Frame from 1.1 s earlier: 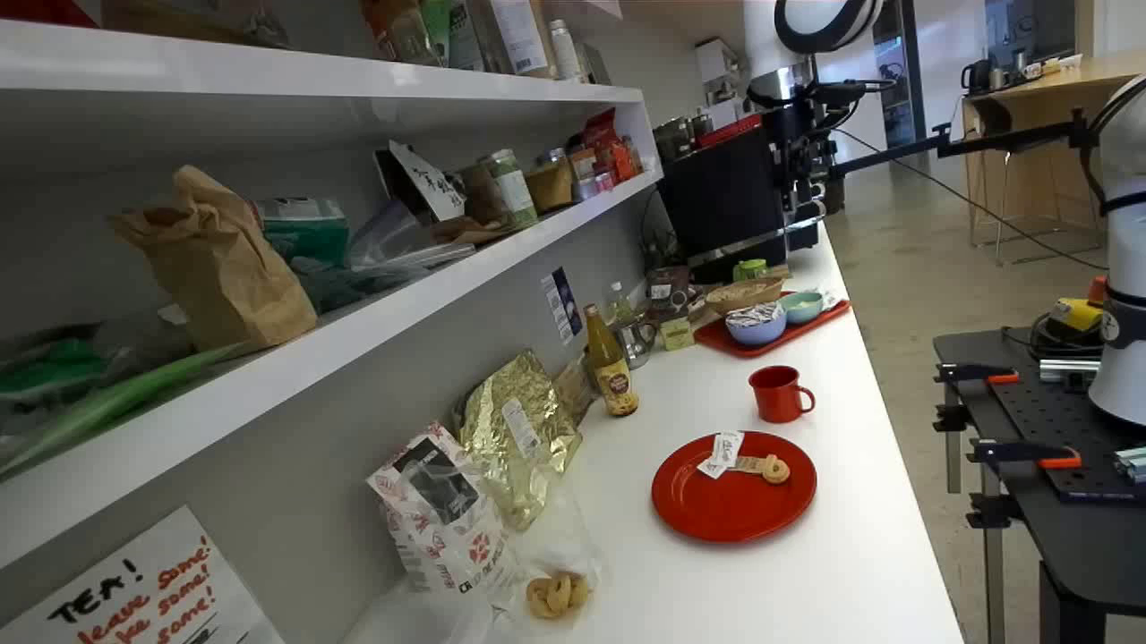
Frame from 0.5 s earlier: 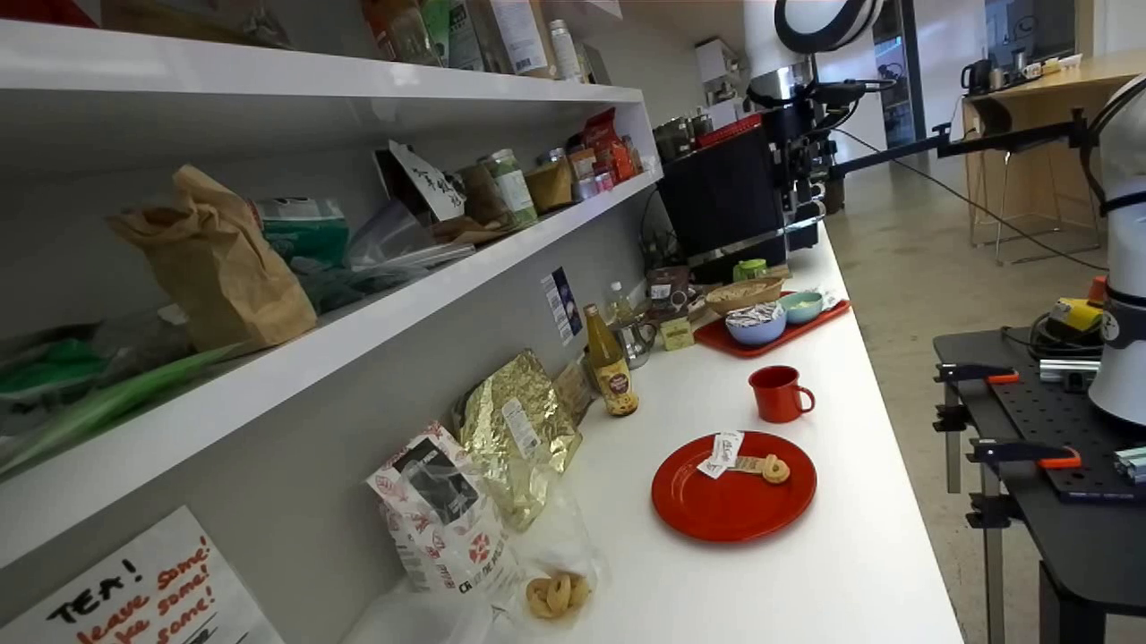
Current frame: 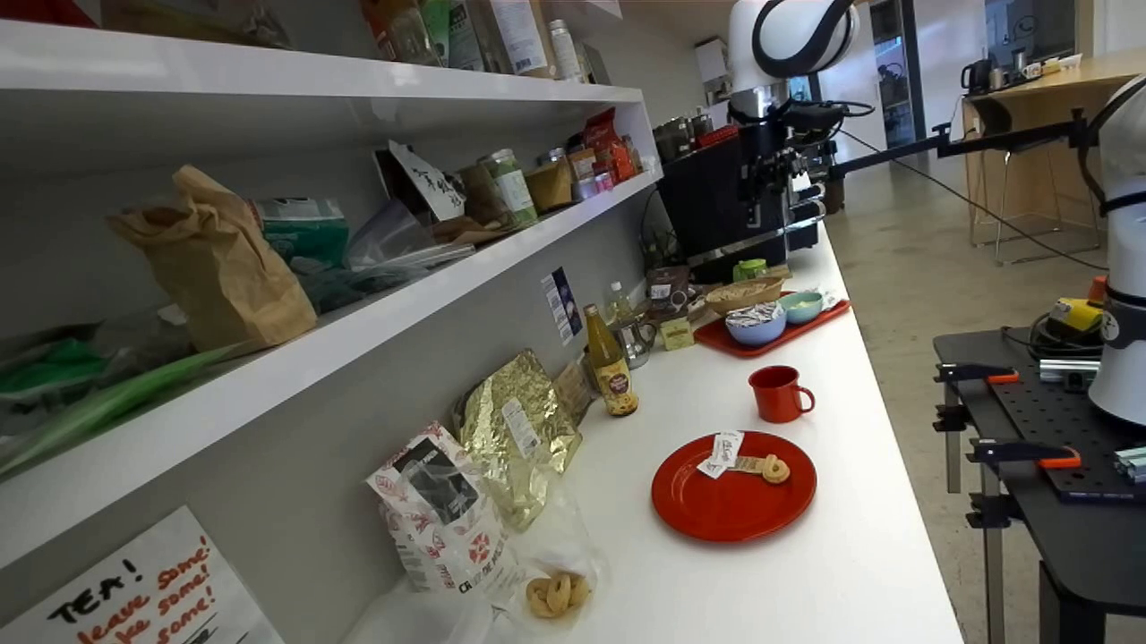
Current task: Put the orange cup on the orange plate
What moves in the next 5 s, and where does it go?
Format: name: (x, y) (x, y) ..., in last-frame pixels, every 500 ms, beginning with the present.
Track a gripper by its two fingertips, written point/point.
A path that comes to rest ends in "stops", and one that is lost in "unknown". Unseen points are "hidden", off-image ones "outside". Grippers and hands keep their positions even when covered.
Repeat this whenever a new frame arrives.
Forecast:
orange-red cup: (779, 394) (779, 394) (779, 394) (779, 394) (779, 394) (779, 394) (779, 394) (779, 393) (773, 389) (752, 370) (718, 350)
gripper: (776, 215)/(755, 227) (774, 272)/(752, 286) (779, 303)/(756, 319) (785, 329)/(765, 348) (795, 345)/(776, 366) (792, 352)/(771, 374) (793, 360)/(772, 382) (793, 375)/(783, 386) (790, 378)/(789, 379) (765, 358)/(764, 360) (719, 328)/(717, 330)

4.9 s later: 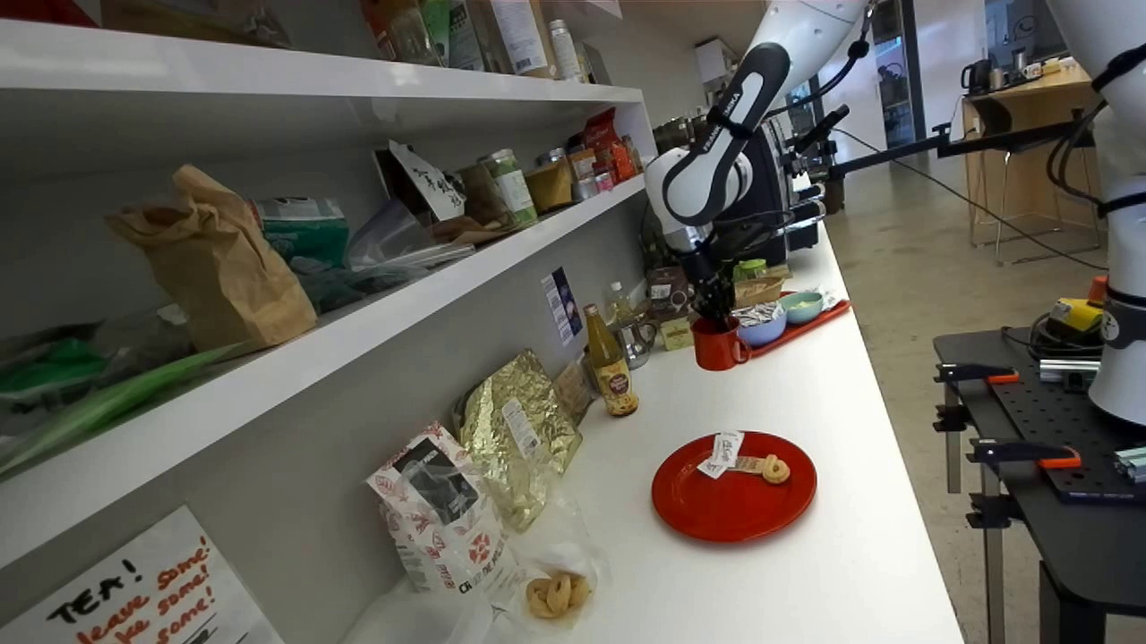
orange-red cup: (720, 343) (713, 367) (706, 390) (715, 414) (733, 439) (741, 457) (731, 464) (730, 478) stops
gripper: (730, 333)/(729, 334) (695, 335)/(694, 337) (695, 367)/(695, 369) (723, 402)/(723, 405) (736, 426)/(736, 428) (739, 436)/(740, 438) (729, 442)/(729, 445) (735, 457)/(735, 459) (732, 459)/(732, 463) (724, 439)/(720, 461) (716, 405)/(706, 437)

